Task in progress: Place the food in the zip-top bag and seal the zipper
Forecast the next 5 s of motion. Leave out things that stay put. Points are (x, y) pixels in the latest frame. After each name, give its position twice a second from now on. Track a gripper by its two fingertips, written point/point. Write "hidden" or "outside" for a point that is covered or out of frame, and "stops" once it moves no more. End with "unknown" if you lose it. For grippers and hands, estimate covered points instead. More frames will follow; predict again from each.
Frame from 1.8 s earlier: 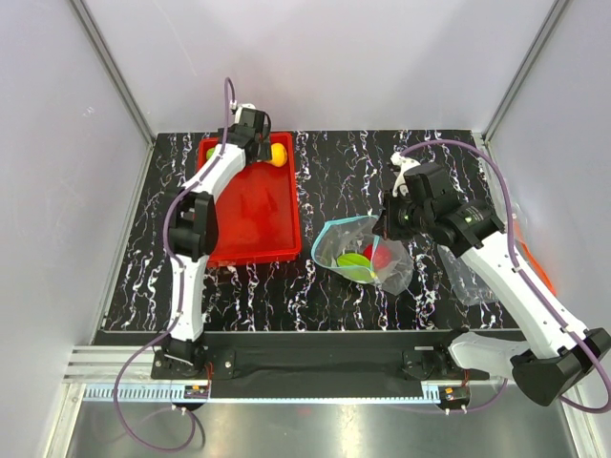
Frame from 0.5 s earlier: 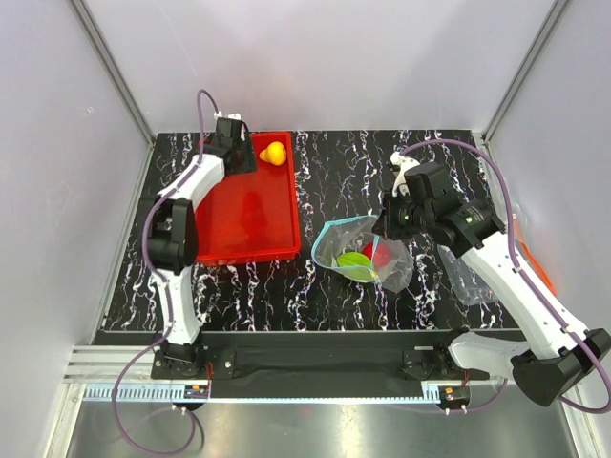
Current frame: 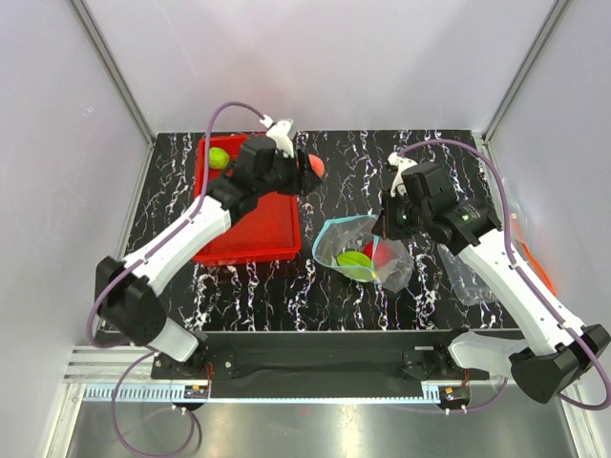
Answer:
orange peach: (312, 167) (342, 206) (363, 268) (368, 269) stops
robot's left gripper: (302, 178)/(319, 180) (332, 217)/(347, 223) (342, 247)/(364, 261) (326, 225)/(352, 241) (245, 174)/(278, 173) (228, 154)/(257, 152) (215, 150)/(239, 158) (215, 150)/(237, 162) (211, 154)/(224, 160) (220, 155)/(236, 161) (271, 159)/(291, 163)

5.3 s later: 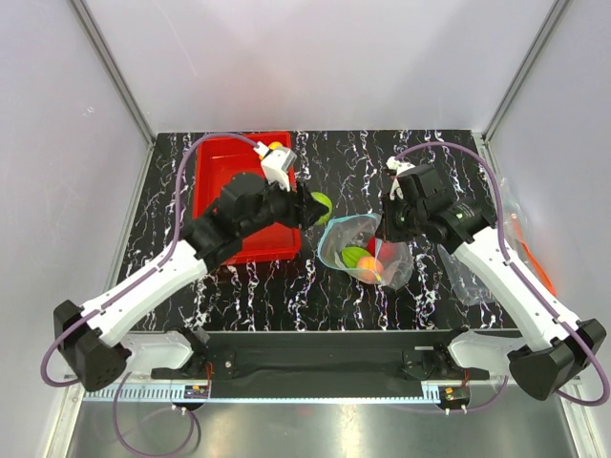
round bumpy green fruit: (319, 207) (350, 231) (354, 256) (353, 261) (353, 261) (353, 262) stops
yellow pear: (274, 154) (274, 154) (274, 154) (274, 154) (274, 154) (274, 154) (274, 154) (272, 157) (270, 164) (287, 145) (331, 194)
robot's left gripper: (310, 202)/(328, 208) (343, 223)/(359, 231) (343, 224)/(371, 239) (269, 187)/(300, 188) (245, 150)/(275, 151) (249, 152)/(274, 163) (264, 151)/(284, 166) (266, 146)/(283, 164) (264, 162)/(279, 177) (263, 126)/(285, 138) (328, 191)/(346, 208)

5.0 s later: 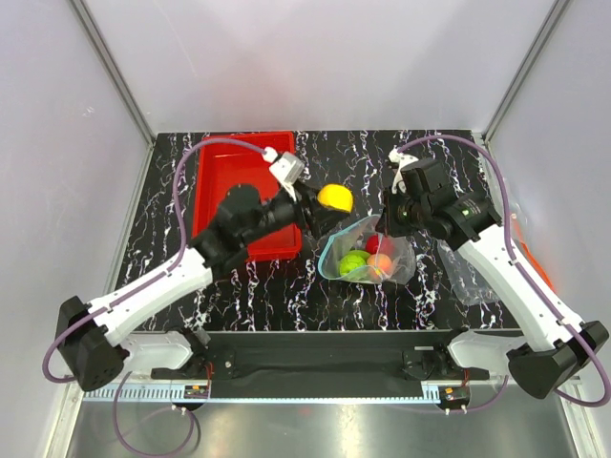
clear zip-top bag with blue zipper: (368, 251) (366, 252) (387, 258) (369, 253) (368, 253) (364, 249) (340, 230) (337, 227) stops
orange peach: (379, 266) (375, 265) (386, 275) (381, 273) (380, 273) (373, 270) (337, 255) (335, 254) (335, 253) (335, 252) (340, 256)
round bumpy green fruit: (352, 267) (348, 264) (363, 269) (353, 267) (352, 266) (348, 261) (327, 233) (320, 233) stops
yellow pear: (334, 198) (353, 221) (361, 235) (368, 257) (368, 259) (366, 254) (352, 231) (346, 230) stops
red apple: (379, 246) (373, 243) (401, 255) (379, 246) (377, 246) (377, 246) hidden hidden hidden hidden hidden
green starfruit: (362, 260) (359, 260) (372, 269) hidden (359, 262) (353, 261) (320, 252) stops
robot's left gripper: (331, 195)/(349, 211) (353, 217)/(368, 232) (354, 230)/(376, 247) (337, 221)/(367, 240) (310, 224)/(341, 237) (333, 243)/(334, 244) (322, 199)/(323, 199) (318, 199)/(319, 199) (313, 198)/(314, 198) (311, 198)/(312, 198) (301, 195)/(302, 195)
robot's right gripper: (379, 228)/(379, 228) (376, 225)/(376, 225) (381, 226)/(381, 226) (386, 230)/(386, 230) (386, 231)/(386, 231) (386, 232)/(386, 232) (355, 262)/(380, 255) (356, 255)/(379, 247) (361, 244)/(368, 240) (365, 236)/(375, 231) (370, 232)/(370, 232)

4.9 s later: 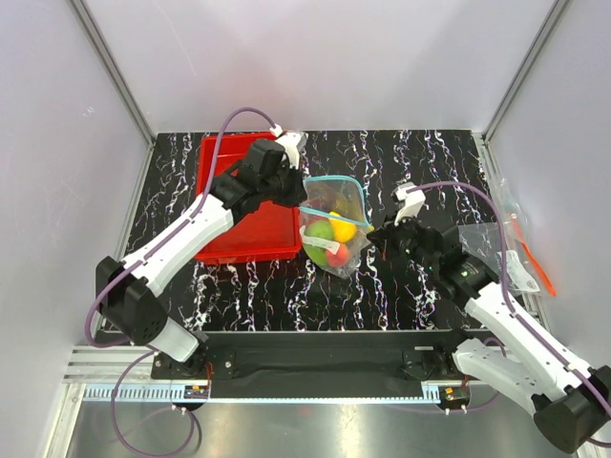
clear zip-top bag with blue zipper: (334, 224) (339, 235) (345, 238) (360, 249) (359, 258) (360, 269) (360, 272) (353, 270) stops
orange peach: (337, 255) (359, 264) (361, 273) (377, 287) (376, 291) (381, 293) (382, 292) (375, 290) (373, 300) (369, 304) (369, 304)
round bumpy green fruit: (320, 233) (328, 247) (335, 249) (351, 258) (347, 262) (346, 267) (345, 270) (335, 269) stops
yellow pear: (342, 227) (352, 236) (359, 242) (377, 257) (374, 261) (373, 264) (372, 264) (362, 265) (366, 274) stops
green starfruit: (318, 252) (335, 260) (339, 265) (352, 278) (351, 283) (355, 289) (357, 291) (349, 291) (347, 296) stops
robot's left gripper: (305, 195)/(305, 196) (261, 179)/(294, 185) (304, 168)/(326, 198) (346, 191)/(340, 230) (378, 213)/(364, 246) (374, 241)/(369, 252) (369, 249)/(369, 249) (359, 242)/(359, 242) (357, 230)/(349, 255) (365, 227)/(358, 249) (368, 234)/(368, 236)
robot's right gripper: (369, 234)/(369, 234) (374, 249)/(374, 249) (378, 253)/(378, 253) (382, 250)/(382, 250) (377, 253)/(377, 253) (378, 252)/(378, 252) (373, 255)/(381, 247) (368, 253)/(369, 252) (367, 252)/(367, 252) stops

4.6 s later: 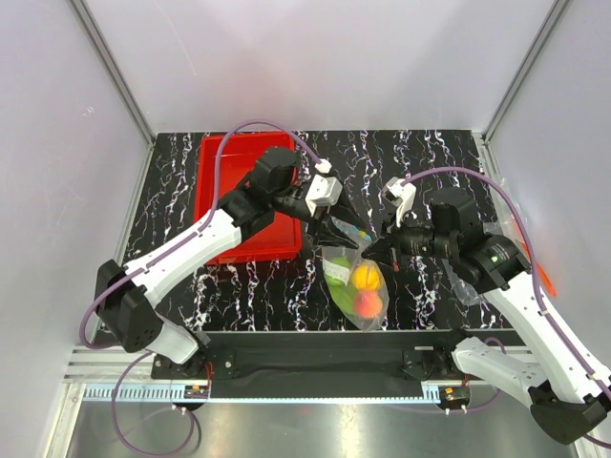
clear zip-top bag with blue zipper: (354, 274) (353, 275) (357, 274) (367, 274) (380, 261) (399, 249) (394, 237) (365, 226) (360, 222) stops
orange peach: (368, 304) (369, 303) (380, 299) (391, 299) (415, 278) (433, 265) (422, 258) (388, 250) (386, 242) stops
round bumpy green fruit: (338, 271) (337, 272) (341, 275) (350, 275) (368, 275) (385, 266) (383, 255) (363, 247) stops
yellow pear: (366, 277) (366, 276) (371, 273) (381, 272) (390, 259) (404, 247) (395, 240) (361, 237) (356, 233) stops
green starfruit: (345, 296) (345, 297) (354, 297) (365, 298) (389, 291) (407, 280) (398, 270) (368, 262) stops
robot's left gripper: (366, 227)/(360, 246) (368, 234)/(368, 236) (366, 236)/(366, 237) (364, 233)/(363, 234) (355, 231)/(354, 233) (349, 232)/(349, 233) (334, 215)/(334, 216) (306, 201)/(311, 205) (266, 201)/(295, 213) (256, 237)/(282, 241) (255, 255)/(279, 260)
robot's right gripper: (363, 253)/(363, 253) (362, 254)/(363, 253) (363, 249)/(363, 249) (376, 241)/(376, 241) (398, 228)/(398, 228) (455, 212)/(455, 212) (452, 213)/(452, 213) (413, 205)/(433, 208) (406, 207)/(443, 211) (419, 228)/(453, 234) (415, 241)/(447, 250)

